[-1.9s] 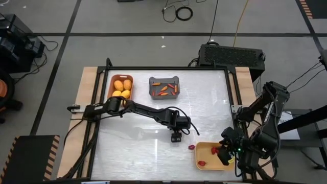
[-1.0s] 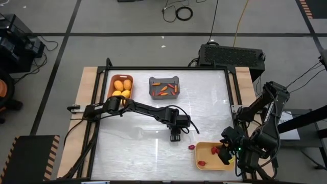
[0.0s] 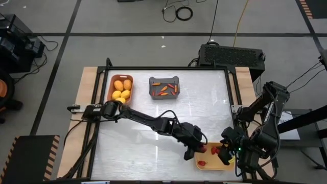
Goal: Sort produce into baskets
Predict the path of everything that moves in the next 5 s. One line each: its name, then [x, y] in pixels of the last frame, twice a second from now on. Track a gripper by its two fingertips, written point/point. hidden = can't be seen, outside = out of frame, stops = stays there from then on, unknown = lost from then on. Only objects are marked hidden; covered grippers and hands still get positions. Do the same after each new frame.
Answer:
robot's left gripper: [205, 148]/[205, 151] [207, 153]/[207, 156] [209, 153]/[209, 160] [177, 138]/[177, 145] [147, 134]/[146, 142] [137, 140]/[137, 147] [139, 137]/[140, 144] [142, 134]/[143, 141] stops
robot's right gripper: [217, 147]/[220, 142] [215, 145]/[219, 140] [214, 149]/[217, 144] [202, 156]/[205, 151] [184, 149]/[187, 145] [183, 149]/[186, 144] [182, 143]/[184, 139] [187, 143]/[191, 136] [190, 149]/[195, 141] [190, 147]/[195, 140] [191, 145]/[194, 141]

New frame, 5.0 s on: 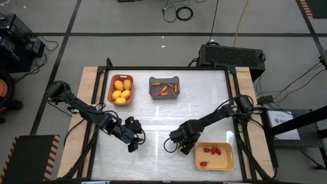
dark red strawberry: hidden hidden [195, 142] hidden hidden hidden [205, 160] stops
robot's left gripper: [142, 134]/[144, 140] [142, 134]/[144, 140] [142, 134]/[143, 140] [143, 134]/[143, 141] [143, 132]/[144, 139] [142, 113]/[143, 120] [140, 94]/[141, 101] [132, 87]/[134, 90] [118, 87]/[119, 89] [120, 89]/[120, 90] [122, 90]/[123, 91]
robot's right gripper: [191, 145]/[194, 141] [187, 141]/[189, 138] [194, 141]/[196, 138] [208, 153]/[210, 149] [209, 155]/[213, 149] [191, 142]/[194, 135] [195, 117]/[197, 111] [195, 107]/[196, 102] [203, 101]/[203, 101] [208, 105]/[208, 105] [206, 107]/[206, 107]

